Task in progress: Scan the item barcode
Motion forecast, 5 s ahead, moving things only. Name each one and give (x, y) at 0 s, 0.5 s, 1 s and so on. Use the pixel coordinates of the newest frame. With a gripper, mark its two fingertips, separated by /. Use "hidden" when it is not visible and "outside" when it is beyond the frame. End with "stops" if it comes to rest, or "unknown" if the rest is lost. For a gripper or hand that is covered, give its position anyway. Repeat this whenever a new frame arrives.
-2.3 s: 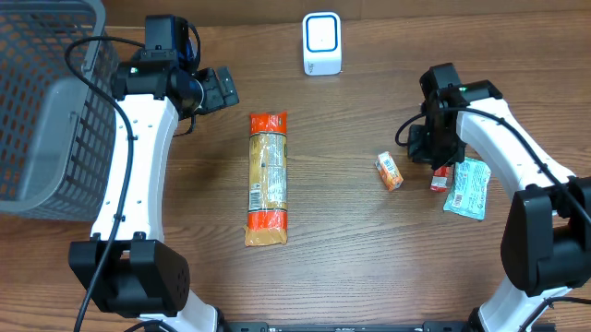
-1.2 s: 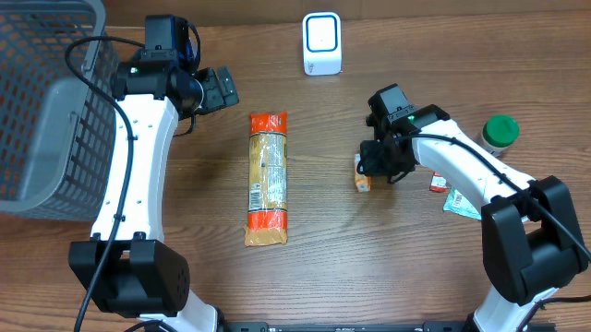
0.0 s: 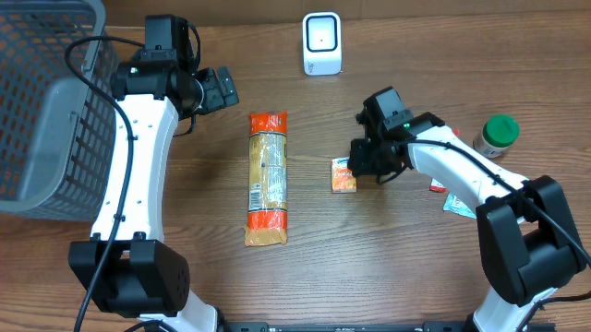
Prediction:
small orange tissue pack: (344, 175) (341, 176) (340, 176) (339, 176) (339, 177) (344, 171) (357, 113) (360, 59) hidden hidden hidden
robot's right gripper: (351, 168)/(361, 168) (351, 176)/(357, 177) (349, 175)/(355, 175) (345, 176)/(356, 177) (345, 176)/(355, 177) (354, 179)/(354, 179) (369, 111)/(369, 111) (361, 43)/(361, 43) (330, 22)/(330, 22) (325, 27)/(325, 27) (325, 32)/(325, 32)

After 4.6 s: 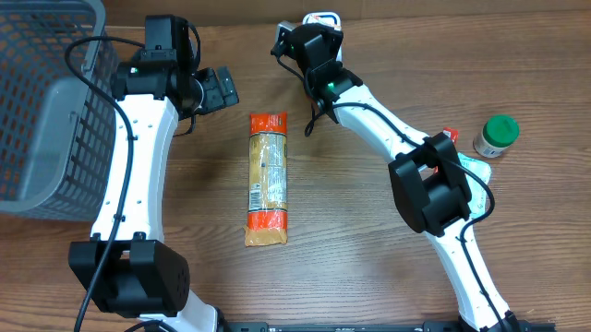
small orange tissue pack: hidden hidden hidden (417, 157) (424, 167) (431, 167) (438, 168) stops
red stick packet: (444, 160) (444, 160) (444, 160) (444, 160) (446, 160) (452, 160) (459, 161) stops
teal wipes pouch: (467, 187) hidden hidden (467, 187) (468, 187) (474, 188) (479, 189) stops
robot's right gripper: (325, 30)/(325, 30) (326, 31)/(326, 31) (360, 33)/(360, 33) (425, 134)/(425, 134) (417, 151)/(433, 152) (395, 159)/(399, 159) (420, 165)/(420, 165) (304, 155)/(338, 153) (255, 190)/(298, 181) (249, 184)/(291, 176) (269, 198)/(309, 187)

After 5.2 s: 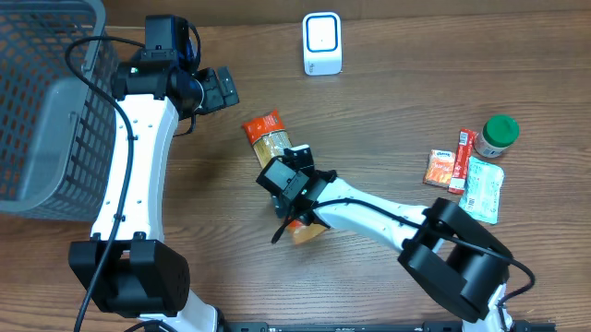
spaghetti pack with orange ends: (285, 177) (292, 178) (292, 178) (293, 178) (312, 193) (320, 198) stops
robot's right gripper: (288, 198)/(329, 187) (283, 182)/(323, 162) (287, 173)/(313, 159) (302, 201)/(317, 191) (337, 218)/(346, 212) (314, 202)/(342, 183) (295, 193)/(326, 169) (304, 194)/(318, 182) (299, 203)/(328, 177) (310, 195)/(316, 190) (313, 195)/(318, 190)

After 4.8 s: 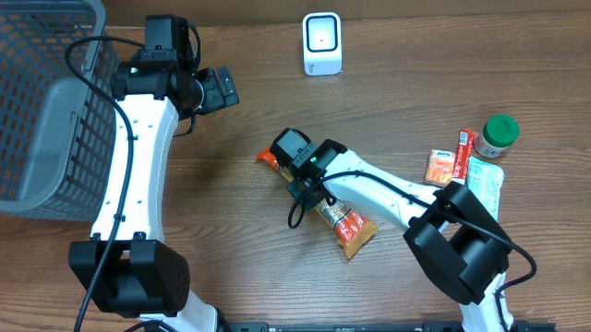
spaghetti pack with orange ends: (318, 197) (324, 190) (331, 161) (331, 99) (331, 37) (308, 7) (304, 7) (301, 12) (302, 25) (303, 22) (312, 20)
robot's right gripper: (310, 193)/(316, 189) (316, 183)/(322, 178) (326, 159)/(332, 154) (362, 69)/(370, 64) (325, 34)/(330, 28) (297, 1)/outside outside (296, 7)/(299, 1) (298, 26)/(300, 21) (298, 17)/(301, 12) (305, 15)/(308, 10)

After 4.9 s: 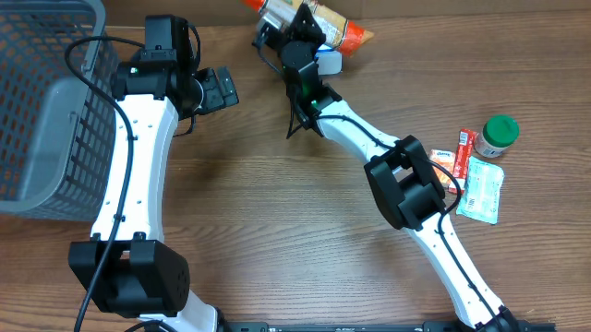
spaghetti pack with orange ends: (305, 16) (342, 37) (370, 87) (396, 144) (401, 156) stops
robot's right gripper: (303, 11)/(306, 7) (333, 29)/(338, 23) (389, 124)/(397, 122) (390, 138)/(419, 136) (391, 133)/(433, 132) (387, 125)/(434, 124) (386, 121)/(432, 120) (386, 121)/(432, 120) (386, 121)/(432, 120) (386, 121)/(432, 120) (387, 116)/(434, 116)

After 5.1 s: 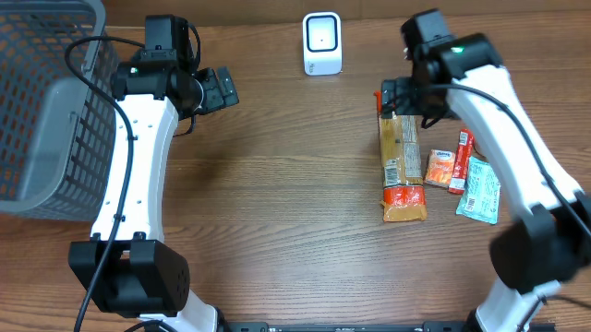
robot's right gripper: (390, 109)/(439, 109) (445, 82)/(510, 85) (515, 156)/(587, 162) (489, 183)/(546, 184) (485, 176)/(540, 172) (464, 179)/(513, 178) (451, 188)/(501, 183) stops

